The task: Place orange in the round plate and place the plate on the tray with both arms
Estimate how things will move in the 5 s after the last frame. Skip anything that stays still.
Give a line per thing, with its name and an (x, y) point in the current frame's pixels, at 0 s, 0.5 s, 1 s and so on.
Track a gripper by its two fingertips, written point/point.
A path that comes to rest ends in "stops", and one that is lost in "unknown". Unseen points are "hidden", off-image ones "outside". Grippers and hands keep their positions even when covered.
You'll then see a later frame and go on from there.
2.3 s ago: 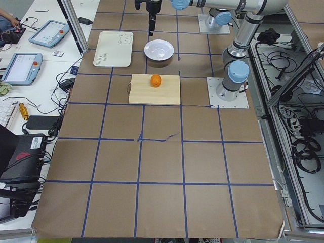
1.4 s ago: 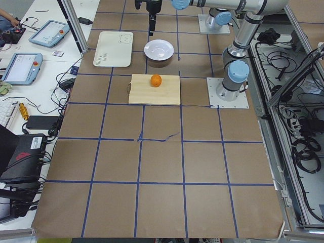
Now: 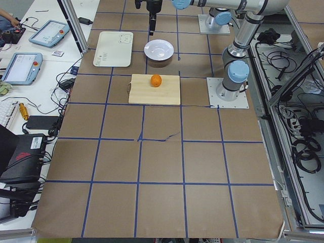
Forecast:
orange: (156, 80) (156, 80) (156, 80) (156, 80) (156, 80) (156, 80) (156, 80) (156, 80) (155, 78) (153, 69) (156, 56)
robot's left gripper: (152, 36)/(151, 26) (152, 36)/(151, 26) (151, 36)/(151, 27) (153, 45)/(153, 35) (157, 61)/(156, 52) (155, 74)/(155, 65) (154, 80)/(154, 72) (157, 83)/(157, 75) (158, 83)/(157, 75) (155, 71)/(154, 64) (161, 53)/(159, 46)

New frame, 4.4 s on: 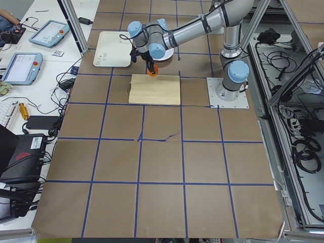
orange: (152, 70) (156, 58) (159, 49) (159, 50) (160, 50) stops
robot's left gripper: (155, 74)/(154, 67) (160, 54)/(158, 47) (161, 51)/(159, 44) (160, 52)/(157, 46) (156, 50)/(153, 41) (149, 42)/(145, 32) (154, 32)/(150, 23) (157, 31)/(154, 21) (147, 33)/(145, 23) (148, 32)/(145, 21) (148, 31)/(145, 20)
robot's right gripper: outside outside outside (144, 2)/outside (147, 13)/(146, 8) (153, 28)/(153, 24) (159, 39)/(159, 37) (160, 44)/(160, 43) (160, 47)/(161, 45) (161, 48)/(161, 47) (160, 45)/(160, 45)

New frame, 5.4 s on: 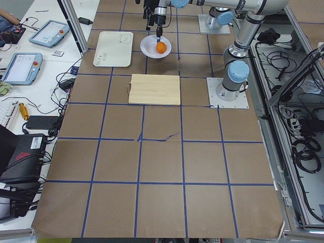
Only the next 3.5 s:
orange: (161, 48) (144, 48) (126, 49) (111, 49) stops
round white plate: (155, 47) (140, 47) (125, 47) (112, 47) stops
robot's right gripper: (158, 44)/(158, 44) (140, 37)/(141, 37) (122, 40)/(123, 40) (118, 43)/(119, 43) (114, 36)/(119, 35) (120, 19)/(123, 14) outside outside

